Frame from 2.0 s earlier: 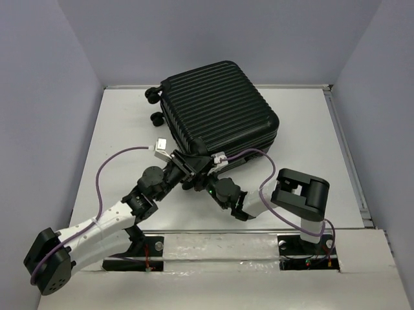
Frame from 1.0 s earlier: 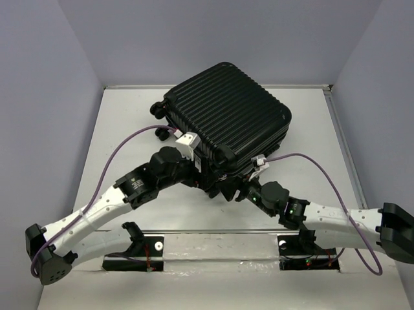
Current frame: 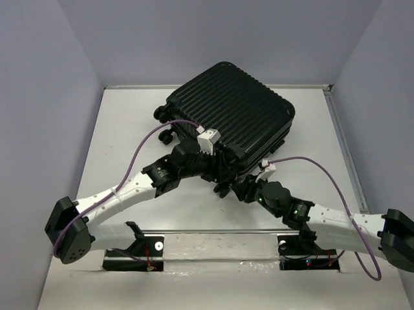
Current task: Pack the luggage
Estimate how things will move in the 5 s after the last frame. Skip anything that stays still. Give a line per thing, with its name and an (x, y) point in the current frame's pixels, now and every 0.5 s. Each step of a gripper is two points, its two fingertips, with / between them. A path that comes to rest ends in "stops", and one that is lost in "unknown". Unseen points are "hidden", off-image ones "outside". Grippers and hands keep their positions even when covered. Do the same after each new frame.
black ribbed suitcase: (228, 123) (230, 123) (234, 123) (234, 123) (234, 120) (231, 108) (231, 108) (226, 125) (214, 133) (210, 136) (210, 136)
robot's left gripper: (225, 171)/(233, 174) (234, 172)/(239, 171) (246, 173)/(251, 170) (248, 173)/(252, 170) (258, 168)/(262, 165) (254, 152)/(258, 147) (253, 151)/(257, 146) (223, 169)/(236, 168) (156, 159)/(171, 158) (157, 172)/(173, 170) (150, 172)/(165, 171)
robot's right gripper: (231, 184)/(236, 183) (243, 173)/(250, 172) (241, 179)/(248, 178) (249, 176)/(254, 176) (245, 174)/(245, 174) (223, 163)/(223, 163) (218, 169)/(218, 169) (220, 179)/(229, 174) (233, 192)/(244, 182) (236, 189)/(249, 178) (226, 192)/(238, 180)

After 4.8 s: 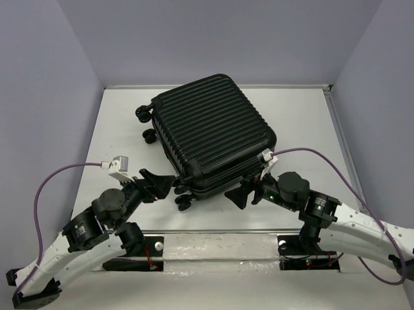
black ribbed suitcase: (210, 136) (210, 136) (210, 136) (210, 136) (213, 133) (230, 121) (275, 129) (282, 135) (287, 139) (286, 138) (279, 131)
robot's left gripper: (157, 178)/(174, 176) (136, 166)/(149, 167) (147, 174)/(162, 171) (123, 167)/(136, 164) (128, 169)/(139, 167) (157, 172)/(174, 172) (187, 187)/(206, 189) (210, 174)/(226, 177) (216, 173)/(230, 179) (217, 179)/(231, 186) (222, 175)/(235, 181)
robot's right gripper: (224, 193)/(238, 182) (231, 186)/(241, 172) (173, 200)/(181, 176) (171, 201)/(170, 177) (181, 194)/(179, 176) (191, 162)/(192, 150) (212, 154)/(221, 143) (213, 136)/(213, 136) (268, 125)/(293, 128) (325, 117)/(345, 129) (306, 103)/(323, 111)

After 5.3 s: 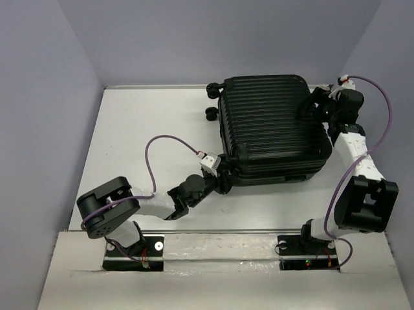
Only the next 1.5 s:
black ribbed suitcase: (272, 130) (268, 122) stops
robot's left gripper: (228, 170)/(236, 174) (222, 158)/(222, 158) (216, 161)/(216, 161) (168, 151)/(179, 160)
robot's right gripper: (299, 104)/(315, 110) (292, 105)/(308, 108) (233, 128)/(238, 124) (255, 164)/(266, 143)

